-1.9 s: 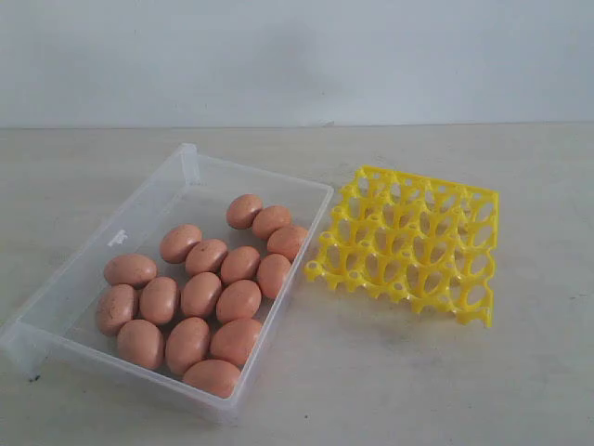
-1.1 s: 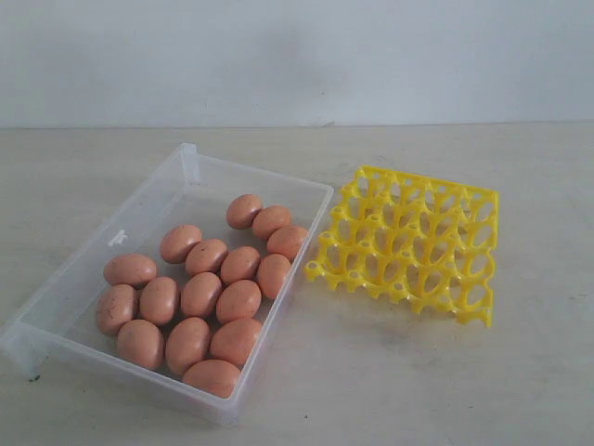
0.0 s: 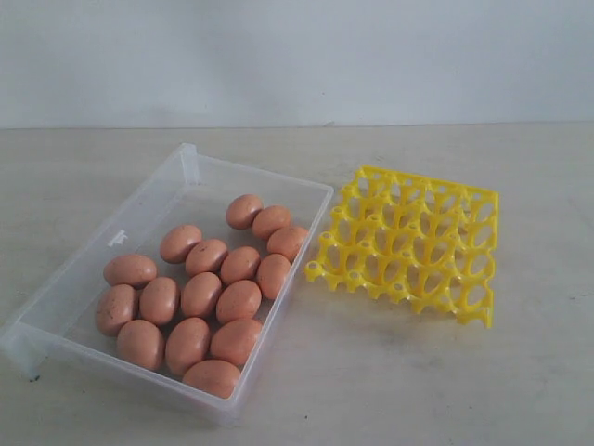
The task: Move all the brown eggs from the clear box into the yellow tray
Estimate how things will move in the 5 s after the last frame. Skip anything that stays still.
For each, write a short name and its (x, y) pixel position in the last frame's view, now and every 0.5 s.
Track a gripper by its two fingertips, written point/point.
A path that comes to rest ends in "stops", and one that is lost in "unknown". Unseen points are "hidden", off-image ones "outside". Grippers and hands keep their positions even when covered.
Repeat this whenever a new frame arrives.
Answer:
brown egg: (239, 302) (239, 302) (239, 302) (239, 302) (239, 302) (238, 299) hidden hidden hidden (414, 51) (398, 114)
brown egg: (200, 295) (200, 295) (200, 295) (200, 295) (200, 295) (199, 295) (191, 296) (181, 299) (196, 302) (205, 304) (205, 304)
brown egg: (160, 300) (160, 300) (160, 300) (160, 300) (160, 300) (158, 301) (150, 301) (141, 303) (154, 303) (162, 303) (162, 303)
brown egg: (130, 270) (130, 270) (130, 270) (130, 270) (130, 270) (130, 270) (130, 270) (128, 272) (133, 273) (140, 274) (148, 274)
robot's right gripper: outside outside (427, 80)/(427, 79) (240, 269)/(240, 269) (212, 296)/(199, 245) (230, 320)/(216, 272) (233, 314)/(228, 269) (187, 289)/(208, 249) (169, 170)/(221, 161) (408, 21)/(457, 36) (377, 121)/(396, 123)

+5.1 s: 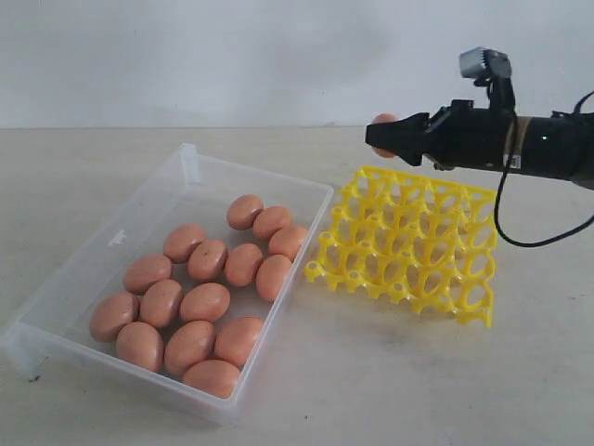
brown egg: (385, 136) (355, 166) (367, 164) (373, 164) (364, 171) (368, 169) (373, 177) stops
robot's right gripper: (366, 136)/(389, 133) (341, 169)/(363, 160) (352, 169)/(376, 155) (358, 167)/(383, 153) (349, 176)/(374, 160) (352, 173)/(380, 158) (351, 170)/(382, 152) (334, 85)/(334, 84) (322, 186)/(323, 186) (203, 258)/(217, 234) (235, 284)/(225, 249)

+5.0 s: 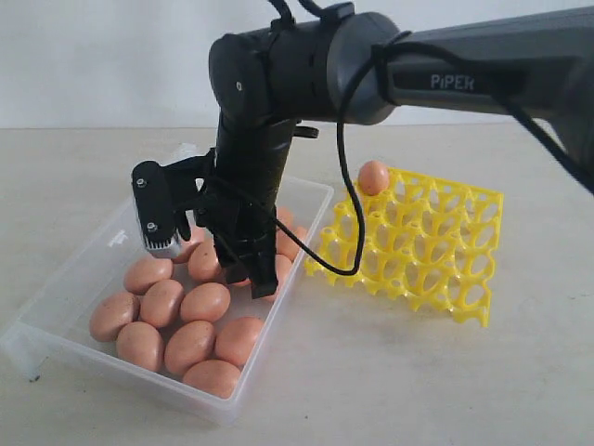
brown egg: (205, 304) (201, 303) (203, 301) (206, 299) (208, 297) hidden (444, 133) (435, 145) (423, 163) (411, 181) (408, 187)
brown egg: (162, 303) (159, 303) (161, 304) (164, 304) (173, 303) (199, 297) (224, 298) (232, 300) (233, 302) stops
brown egg: (148, 274) (148, 274) (148, 274) (148, 274) (149, 276) (152, 280) (156, 278) (162, 281) (169, 286) (176, 292) (184, 297)
robot's right gripper: (234, 282)/(223, 248) (229, 301)/(221, 266) (204, 313)/(197, 263) (213, 328)/(204, 281) (202, 315)/(212, 279) (184, 194)/(225, 173) (454, 60)/(470, 71) (409, 179)/(424, 173) (394, 170)/(415, 158) (394, 181)/(416, 168) (393, 152)/(419, 141)

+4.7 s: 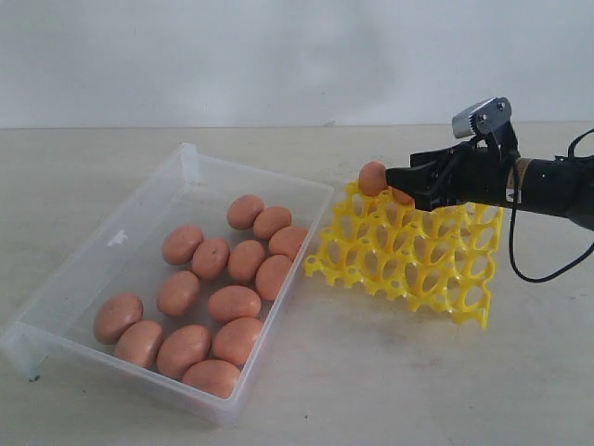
brown egg: (234, 305) (235, 305) (235, 305) (235, 305) (235, 305) (235, 305) (239, 304) (242, 304) (245, 304) (251, 303) (237, 264)
brown egg: (178, 294) (187, 299) (191, 301) (191, 301) (191, 301) (191, 301) (192, 302) (194, 302) (196, 302) (198, 303) (195, 307)
robot's right gripper: (389, 176)/(413, 161) (400, 104)/(412, 100) (425, 98)/(425, 98) (255, 207)/(255, 207) (224, 292)/(231, 256) (213, 291)/(222, 253) (217, 311)/(231, 275) (221, 315)/(238, 269) (222, 315)/(248, 276) (224, 328)/(252, 294) (230, 309)/(255, 282)

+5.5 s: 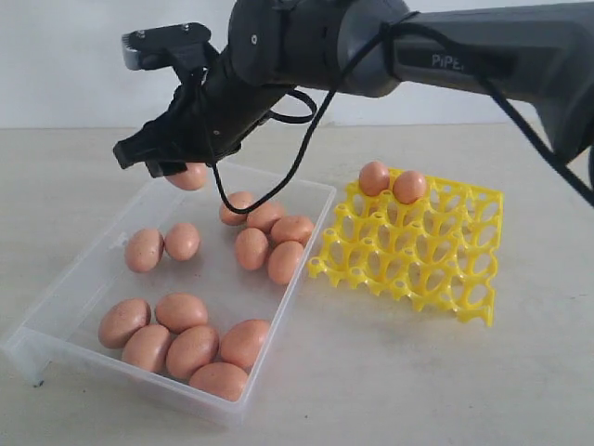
brown egg: (186, 171) hidden (466, 86) (443, 186) (444, 182) (447, 183) (449, 195) stops
brown egg: (144, 250) (162, 262) (190, 277) (228, 273) stops
brown egg: (182, 242) (199, 233) (202, 236) (199, 254) stops
robot's right gripper: (152, 170)/(191, 157) (262, 70)/(307, 74) (500, 75)/(514, 88) (419, 167)/(444, 160) (424, 177)/(449, 166) (426, 173)/(453, 161) (425, 156)/(454, 148) (357, 28)/(357, 27) (317, 152)/(317, 152) (218, 254)/(264, 240) (206, 262)/(252, 253)

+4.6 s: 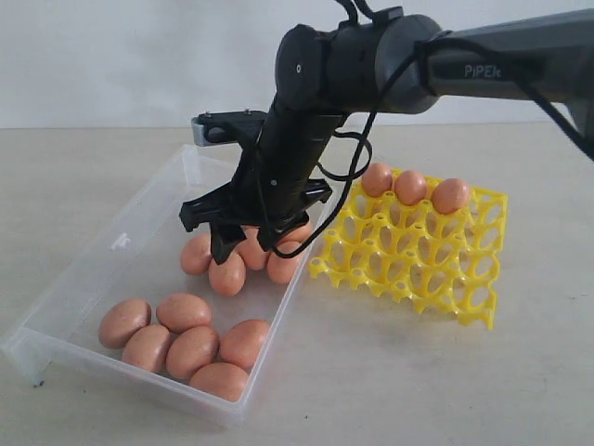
brown egg: (226, 272) (228, 272) (231, 274) (234, 275) (215, 200) hidden (538, 80) (508, 168) (498, 188) (497, 184) (497, 179)
robot's right gripper: (215, 257)/(261, 245) (207, 265)/(252, 257) (210, 270)/(248, 264) (206, 273)/(243, 264) (184, 190)/(226, 187) (264, 140)/(309, 133) (513, 58)/(553, 65) (484, 157)/(506, 163) (464, 171)/(494, 163) (472, 170)/(504, 161) (477, 172)/(510, 163)

